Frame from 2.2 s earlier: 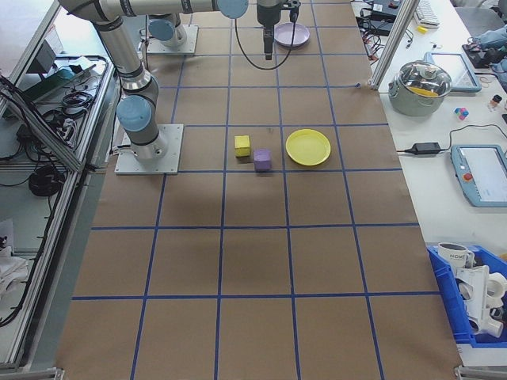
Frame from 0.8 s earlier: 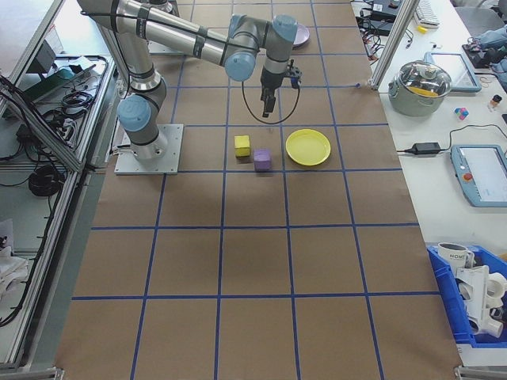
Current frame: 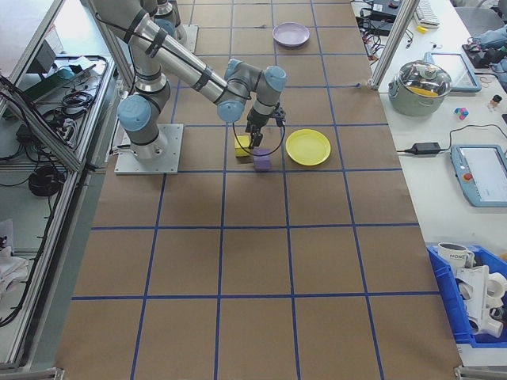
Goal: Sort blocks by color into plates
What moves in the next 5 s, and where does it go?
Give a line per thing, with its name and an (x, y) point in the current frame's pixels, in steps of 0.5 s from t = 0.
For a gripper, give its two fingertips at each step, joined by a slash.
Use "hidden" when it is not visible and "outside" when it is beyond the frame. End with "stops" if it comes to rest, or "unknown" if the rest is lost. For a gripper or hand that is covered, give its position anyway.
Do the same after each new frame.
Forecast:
yellow block: (242, 146) (243, 145) (254, 139) (267, 134) (289, 135) (302, 137) (303, 139) stops
purple block: (262, 160) (261, 159) (261, 160) (262, 160) (262, 160) (262, 160) (262, 160) (262, 160) (262, 158) (263, 154) (263, 149)
robot's right gripper: (249, 134)/(251, 148) (244, 140)/(245, 150) (247, 138)/(248, 149) (267, 130)/(268, 141) (297, 131)/(298, 142) (306, 129)/(308, 146) (305, 127)/(308, 143) (283, 135)/(288, 153) (266, 149)/(269, 164) (262, 153)/(264, 161) (264, 145)/(265, 154)

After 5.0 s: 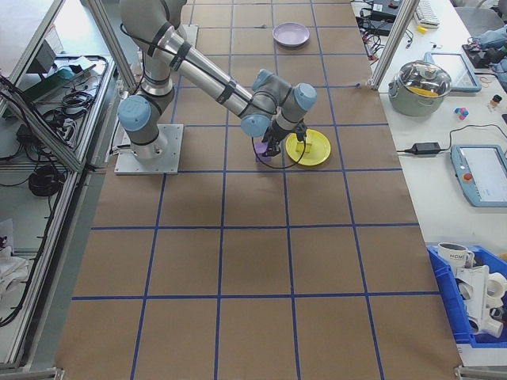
purple block: (263, 151) (265, 123) (264, 96) (262, 70) stops
robot's left gripper: outside outside outside outside outside outside (274, 1)/(276, 12) (266, 18)/(272, 30) (265, 36)/(274, 46) (265, 49)/(273, 60) (264, 56)/(273, 67)
robot's right gripper: (264, 147)/(265, 155) (268, 110)/(268, 118) (267, 70)/(265, 78) (267, 54)/(263, 69) (264, 53)/(260, 68) (269, 54)/(264, 69) (273, 64)/(270, 79) (270, 63)/(267, 78) (269, 55)/(266, 70) stops

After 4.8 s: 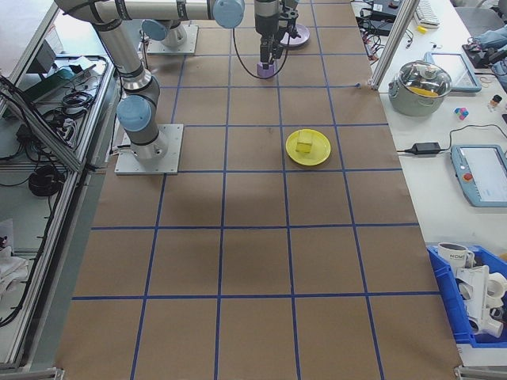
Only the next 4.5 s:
purple block: (265, 70) (265, 70) (265, 69) (266, 66) (269, 62) (273, 53) (278, 44) (282, 35) (286, 34) (291, 33)
robot's left gripper: (264, 54)/(272, 65) (263, 59)/(273, 70) (263, 67)/(268, 73) (266, 71)/(266, 71) (271, 60)/(271, 60) (284, 35)/(284, 35) (290, 25)/(290, 26) (291, 19)/(291, 29) (293, 13)/(292, 24) outside/(292, 5)

